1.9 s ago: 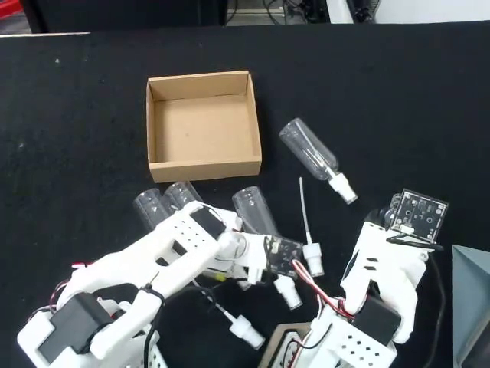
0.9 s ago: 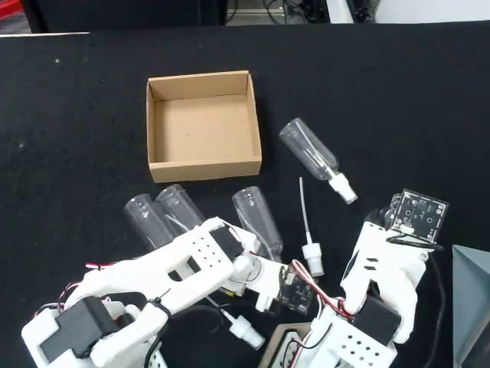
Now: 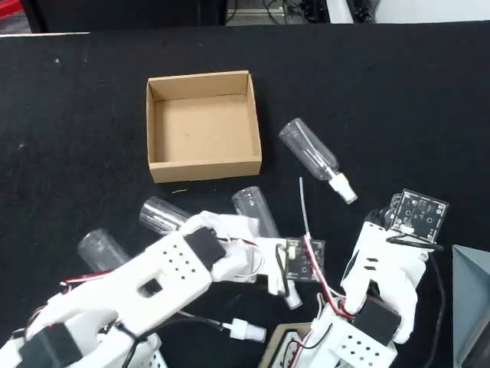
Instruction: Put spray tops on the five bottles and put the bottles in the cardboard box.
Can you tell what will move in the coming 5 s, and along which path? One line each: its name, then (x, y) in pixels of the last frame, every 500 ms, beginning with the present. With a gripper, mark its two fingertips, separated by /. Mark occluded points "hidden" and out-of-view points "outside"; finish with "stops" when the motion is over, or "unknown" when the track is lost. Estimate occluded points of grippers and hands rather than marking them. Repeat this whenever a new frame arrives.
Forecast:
clear plastic bottle: (391, 218) (391, 217) (390, 217) (390, 217) (390, 217) (389, 216) (388, 216) (374, 205) (358, 189) (341, 172) (319, 165)
clear plastic bottle: (113, 263) (105, 269) (100, 273) (100, 273) (100, 273) (100, 273) (98, 274) hidden hidden hidden (94, 272)
clear plastic bottle: (180, 225) (176, 228) (172, 230) (171, 232) hidden (208, 290) (212, 298) stops
white spray top with tube: (228, 261) (236, 252) (243, 237) (248, 216) (248, 198) (241, 188) (228, 178) (213, 169) (200, 161) (204, 153) (198, 139)
left gripper: (247, 265)/(243, 274) (253, 249)/(253, 260) (258, 229)/(262, 240) (260, 205)/(270, 214) (255, 183)/(273, 194) (242, 171)/(264, 182) (223, 159)/(247, 164) (204, 149)/(228, 150) (189, 140)/(213, 139) (191, 134)/(215, 132) (182, 124)/(203, 118)
right gripper: (375, 210)/(410, 216) (375, 210)/(409, 216) (374, 210)/(408, 215) (374, 210)/(408, 215) (374, 210)/(408, 215) (373, 209)/(406, 215) (372, 209)/(406, 215) (357, 197)/(392, 199) (339, 180)/(376, 179) (319, 160)/(359, 156) (296, 152)/(334, 143)

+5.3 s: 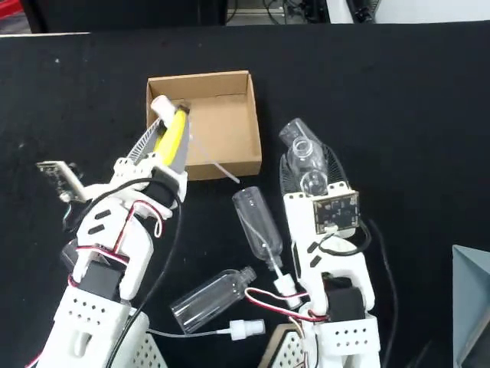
clear plastic bottle: (309, 166) (305, 173) (299, 180) (281, 189) (280, 189) (279, 190) (273, 195) stops
white spray top with tube: (183, 130) (179, 126) (170, 122) (169, 122) (174, 124) (192, 131) (195, 133) (199, 138) (213, 150) (219, 154) (225, 159)
left gripper: (165, 116)/(184, 108) (156, 116)/(172, 105) (143, 113)/(157, 102) (142, 113)/(155, 101) (147, 115)/(160, 103) (164, 120)/(180, 108) (167, 121)/(183, 109) (171, 125)/(188, 115) (187, 137)/(205, 127) (193, 141)/(212, 131) (200, 147)/(220, 136)
right gripper: (285, 153)/(322, 143) (281, 162)/(318, 153) (275, 171)/(311, 161) (258, 184)/(292, 169) (257, 184)/(292, 169) (256, 185)/(290, 170) (251, 191)/(285, 174) stops

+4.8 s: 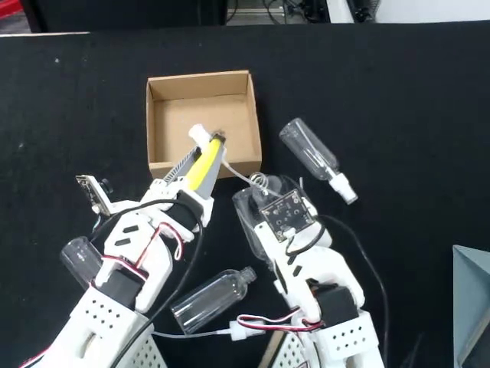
clear plastic bottle: (271, 195) (271, 195) (271, 195) (271, 195) (272, 195) (272, 195) (271, 196) (271, 196) (269, 195) (265, 193) (261, 190)
clear plastic bottle: (256, 226) (256, 226) (256, 226) (256, 226) (256, 226) (256, 226) (255, 227) (253, 228) (251, 229) stops
white spray top with tube: (224, 159) (226, 159) (234, 166) (241, 172) (250, 179) (258, 182) (259, 181) (259, 180) (258, 178) (255, 175) (253, 172)
left gripper: (199, 146)/(219, 136) (201, 147)/(220, 136) (210, 153)/(231, 145) (219, 159)/(242, 154) (227, 162)/(252, 163) (230, 159)/(258, 163) (212, 148)/(240, 148) (195, 138)/(221, 133) (188, 135)/(214, 128) stops
right gripper: (250, 192)/(283, 175) (250, 192)/(283, 175) (250, 192)/(283, 175) (250, 192)/(283, 175) (250, 192)/(283, 175) (250, 192)/(283, 175) (249, 192)/(283, 175) (249, 192)/(283, 175) (246, 189)/(281, 173) (242, 186)/(278, 169) (238, 182)/(275, 166)

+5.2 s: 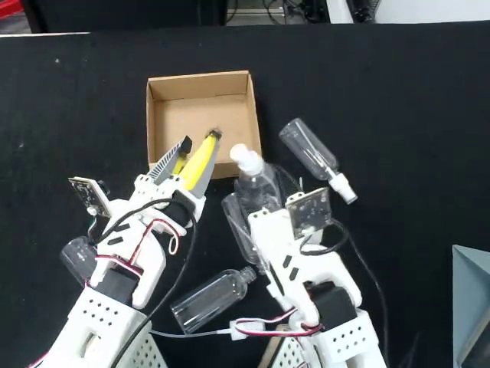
clear plastic bottle: (260, 189) (256, 192) (258, 192) (260, 191) (265, 186) (265, 191) (265, 195) (266, 199) (268, 190) (273, 167) (253, 147)
white spray top with tube: (252, 170) (248, 176) (256, 184) (261, 186) (268, 183) (267, 186) (267, 188) (267, 192) (270, 185) (276, 167) (252, 141)
left gripper: (188, 137)/(216, 133) (199, 144)/(228, 145) (217, 161)/(245, 168) (218, 161)/(247, 168) (211, 155)/(240, 159) (156, 145)/(184, 141) (107, 141)/(134, 131) (68, 145)/(93, 132) (64, 151)/(88, 137) stops
right gripper: (237, 180)/(273, 164) (232, 185)/(268, 167) (233, 186)/(269, 167) (235, 185)/(271, 167) (244, 182)/(279, 166) (244, 185)/(279, 169) (244, 188)/(279, 173) (245, 194)/(279, 178) (246, 184)/(283, 166) (250, 164)/(290, 146) (228, 143)/(265, 123)

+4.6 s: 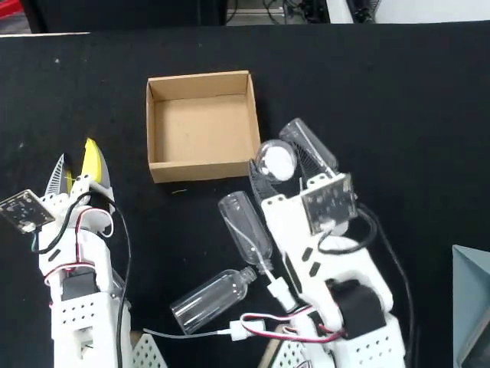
clear plastic bottle: (275, 163) (247, 143) (219, 116) (193, 100) (178, 92) (172, 90) (167, 92) (165, 92) (168, 92) (170, 93) (172, 94)
white spray top with tube: (278, 163) (246, 136) (217, 103) (190, 84) (177, 75) (171, 73) (165, 75) (163, 75) (165, 75) (167, 74) (170, 74)
right gripper: (251, 159)/(292, 142) (222, 139)/(259, 119) (195, 113)/(229, 100) (171, 98)/(202, 88) (160, 92)/(189, 82) (154, 88)/(184, 79) (149, 89)/(180, 79) (147, 88)/(181, 79) (148, 86)/(186, 79) (149, 84)/(192, 78) (153, 94)/(195, 83)

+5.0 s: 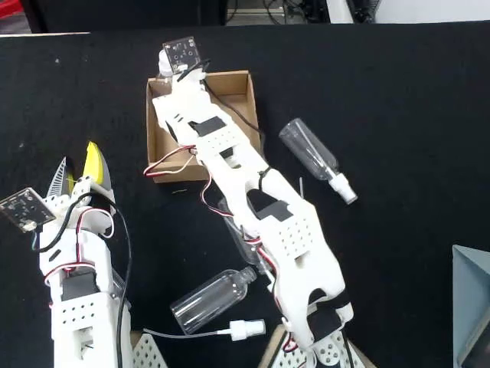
right gripper: (153, 94)/(195, 83) (158, 107)/(199, 91) (162, 110)/(203, 94) (174, 121)/(213, 102) (187, 132)/(224, 110) (249, 140)/(285, 114) (280, 148)/(316, 121) (288, 157)/(325, 130) (289, 162)/(325, 138) (291, 167)/(323, 145) (290, 174)/(318, 156)

